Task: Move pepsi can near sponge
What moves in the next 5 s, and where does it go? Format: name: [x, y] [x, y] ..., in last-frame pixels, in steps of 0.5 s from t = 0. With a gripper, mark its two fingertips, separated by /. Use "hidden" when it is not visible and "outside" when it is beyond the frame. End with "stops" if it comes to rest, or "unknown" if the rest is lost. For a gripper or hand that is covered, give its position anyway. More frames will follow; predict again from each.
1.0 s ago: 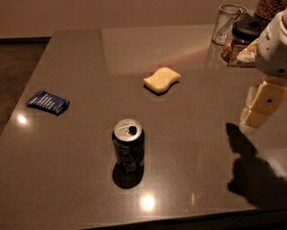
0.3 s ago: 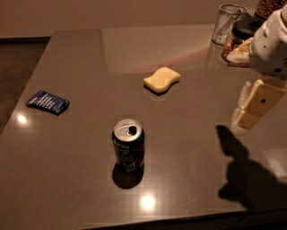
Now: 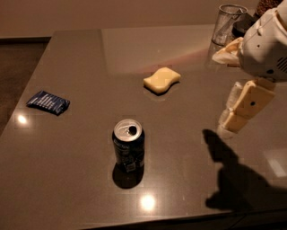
blue pepsi can: [129, 145] [129, 145] [129, 145] [128, 146] [127, 148] [139, 135] [157, 112] [168, 99] [179, 86] [181, 82] [180, 80]
robot gripper: [222, 135]/[214, 58] [188, 150]/[178, 70] [151, 170]/[140, 92] [130, 173]/[122, 105] [113, 163]/[109, 126] [125, 145]/[123, 115] [143, 115]/[143, 92] [154, 100]/[157, 81] [165, 85]/[172, 70] [167, 81]/[174, 66] [166, 80]/[172, 64]

